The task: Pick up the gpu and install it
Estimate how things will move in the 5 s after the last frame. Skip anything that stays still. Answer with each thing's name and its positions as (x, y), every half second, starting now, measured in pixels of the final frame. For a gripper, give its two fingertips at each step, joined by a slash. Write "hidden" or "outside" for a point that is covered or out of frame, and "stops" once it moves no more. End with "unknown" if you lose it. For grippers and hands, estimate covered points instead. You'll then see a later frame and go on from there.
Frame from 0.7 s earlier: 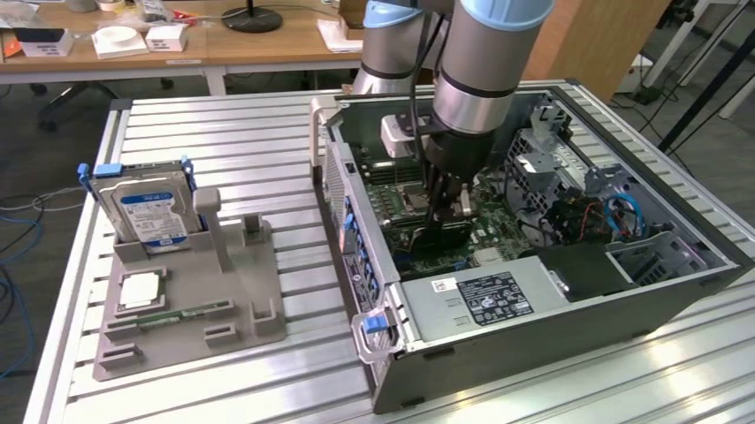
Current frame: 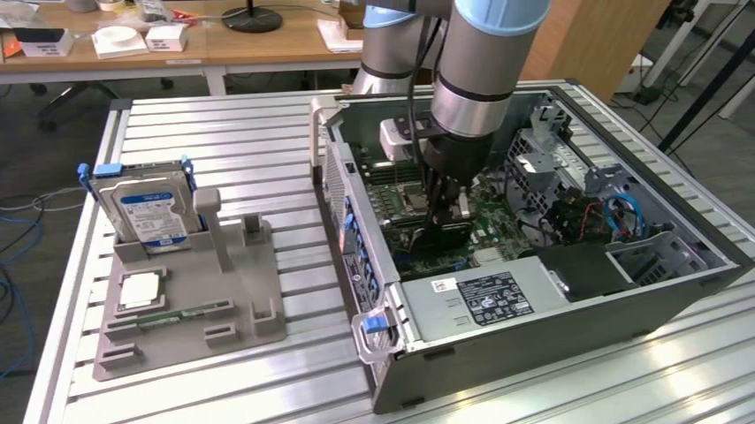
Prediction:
gripper: (432, 227)/(432, 227) (434, 217)/(434, 218) (425, 216)/(425, 216) (410, 218)/(411, 219) (399, 220)/(399, 220) (394, 221)/(395, 221) (390, 221)/(390, 222) (384, 222)/(384, 222) (380, 222)/(380, 222) stops

